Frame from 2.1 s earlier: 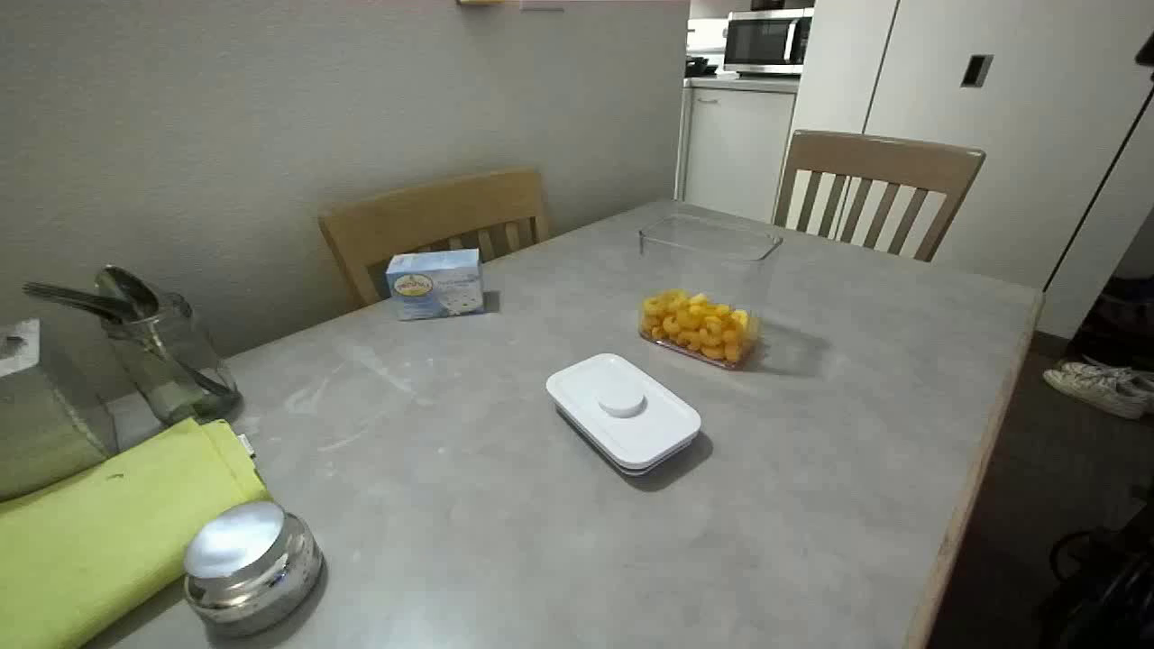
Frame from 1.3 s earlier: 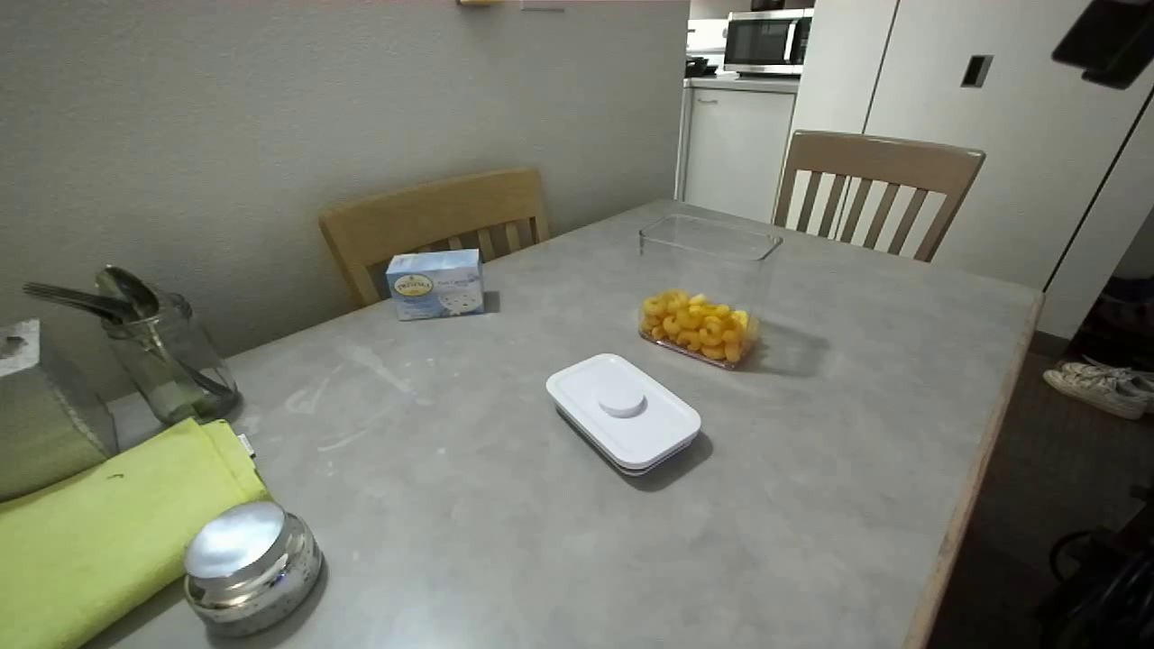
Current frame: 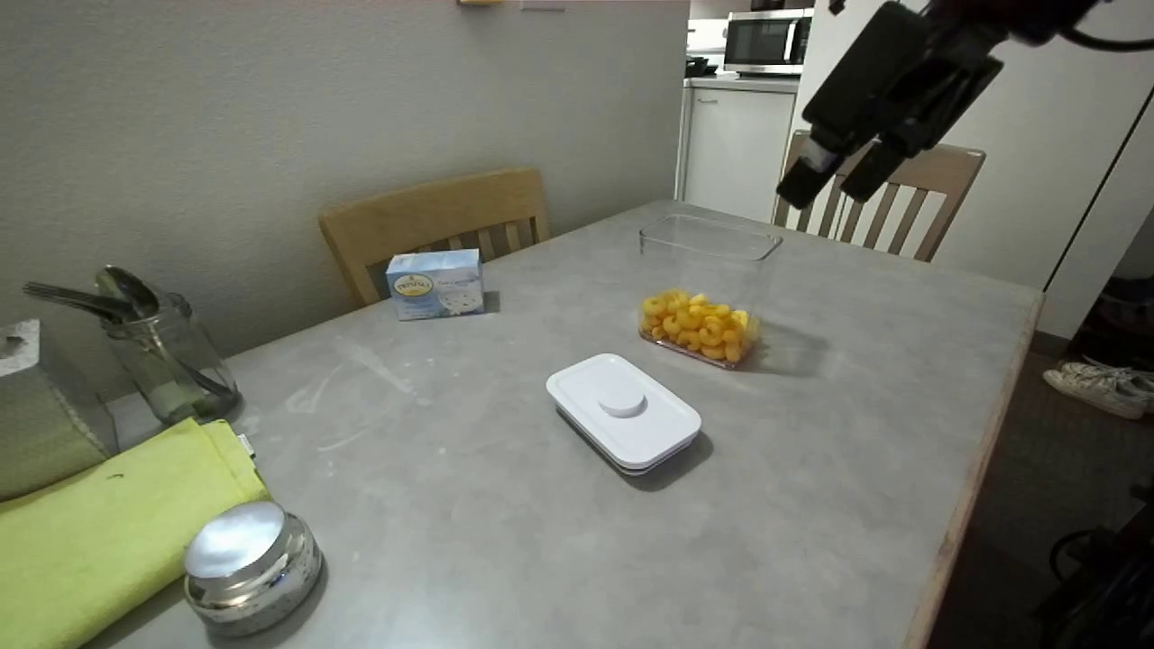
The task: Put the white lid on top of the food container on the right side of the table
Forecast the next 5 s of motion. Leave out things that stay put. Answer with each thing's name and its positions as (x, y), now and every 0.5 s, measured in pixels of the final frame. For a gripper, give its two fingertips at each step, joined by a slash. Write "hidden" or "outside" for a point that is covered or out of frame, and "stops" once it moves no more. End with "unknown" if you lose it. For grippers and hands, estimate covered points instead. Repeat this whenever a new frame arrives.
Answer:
gripper: (845, 190)/(791, 197) (774, 212)/(710, 217) (721, 217)/(653, 214) (718, 217)/(652, 212) (741, 233)/(684, 242) (714, 238)/(666, 255) (684, 285)/(629, 305) (662, 344)/(600, 369) (650, 359)/(588, 387) (651, 360)/(588, 390) (649, 380)/(599, 404)

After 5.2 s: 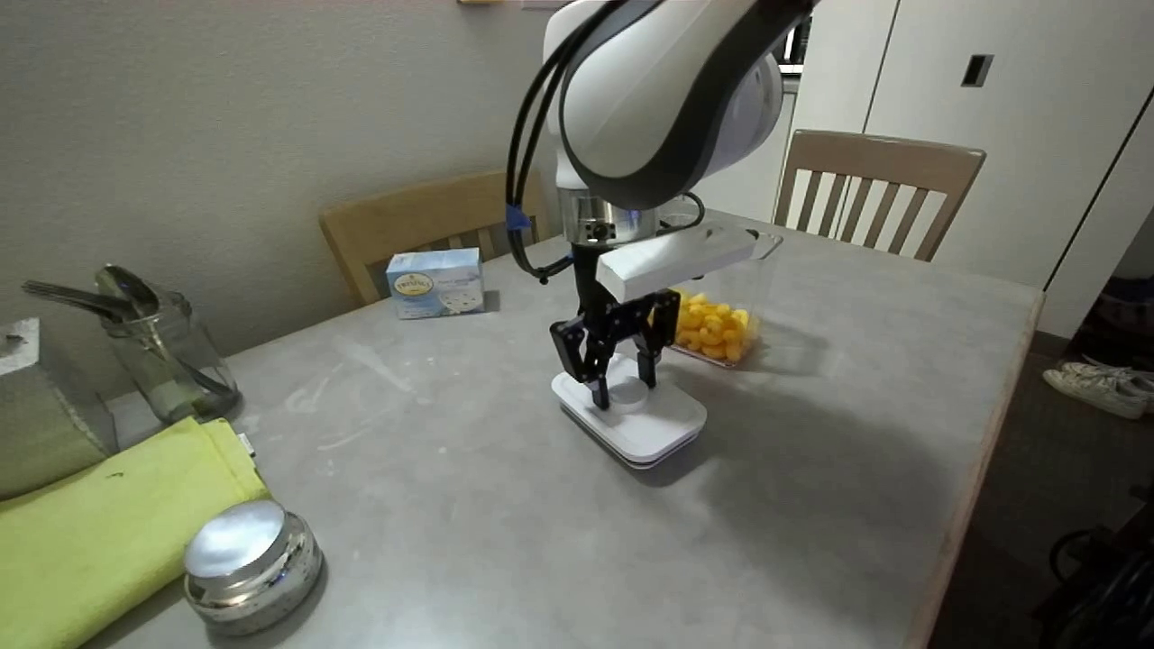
white rectangular lid: (629, 411) (623, 389) (616, 366) (623, 330) (660, 267) (697, 203) (707, 180) (692, 202) (692, 223) (714, 228) (732, 232)
gripper: (644, 383)/(602, 403) (640, 384)/(604, 401) (624, 370)/(592, 390) (630, 294)/(603, 312) (679, 215)/(656, 228) (706, 165)/(686, 174) (716, 156)/(700, 164) (698, 191)/(677, 200) (693, 206)/(670, 216) (714, 209)/(693, 220) (741, 216)/(720, 227)

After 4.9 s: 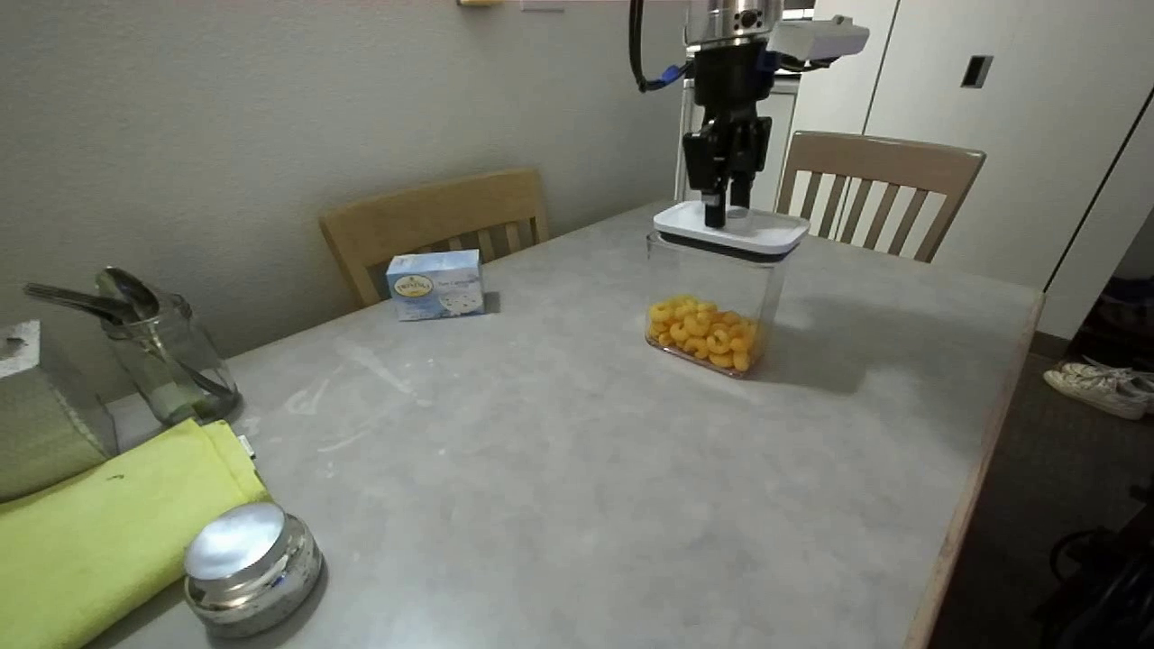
gripper: (737, 213)/(716, 224) (745, 222)/(724, 233) (740, 213)/(720, 224) (733, 213)/(713, 224) (729, 226)/(710, 238) (731, 221)/(706, 237) (730, 196)/(697, 214) (722, 214)/(707, 222) (719, 226)/(719, 226) stops

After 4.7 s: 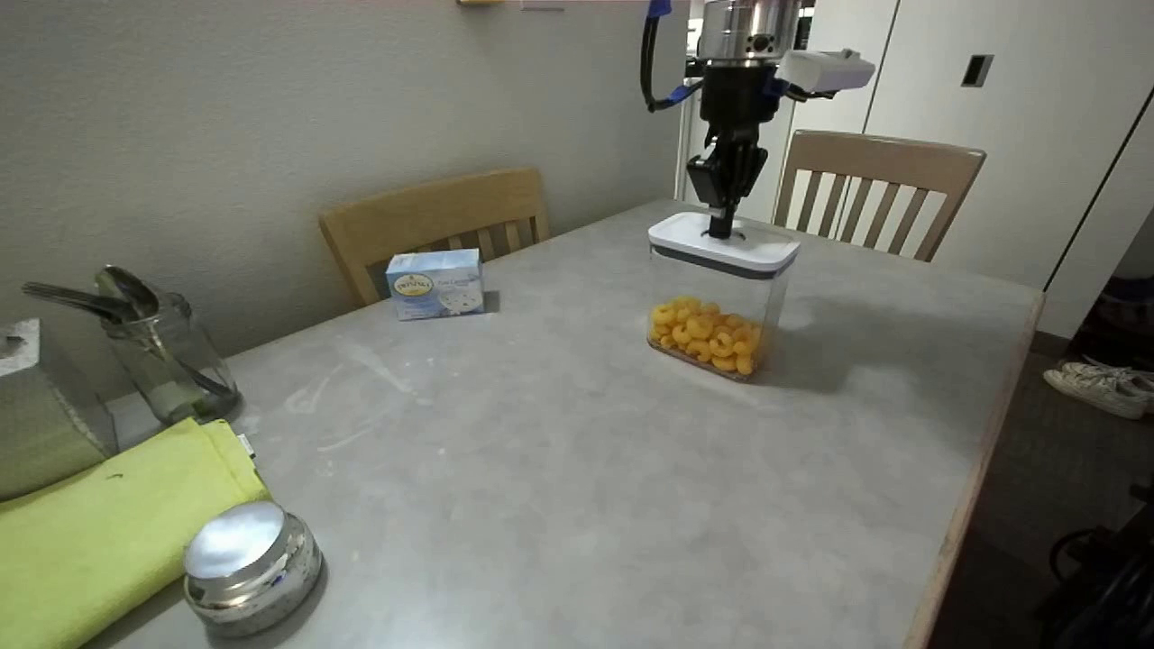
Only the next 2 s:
gripper: (719, 236)/(719, 236) (716, 219)/(715, 219) (718, 188)/(711, 191) (732, 172)/(705, 183) (736, 161)/(701, 175)

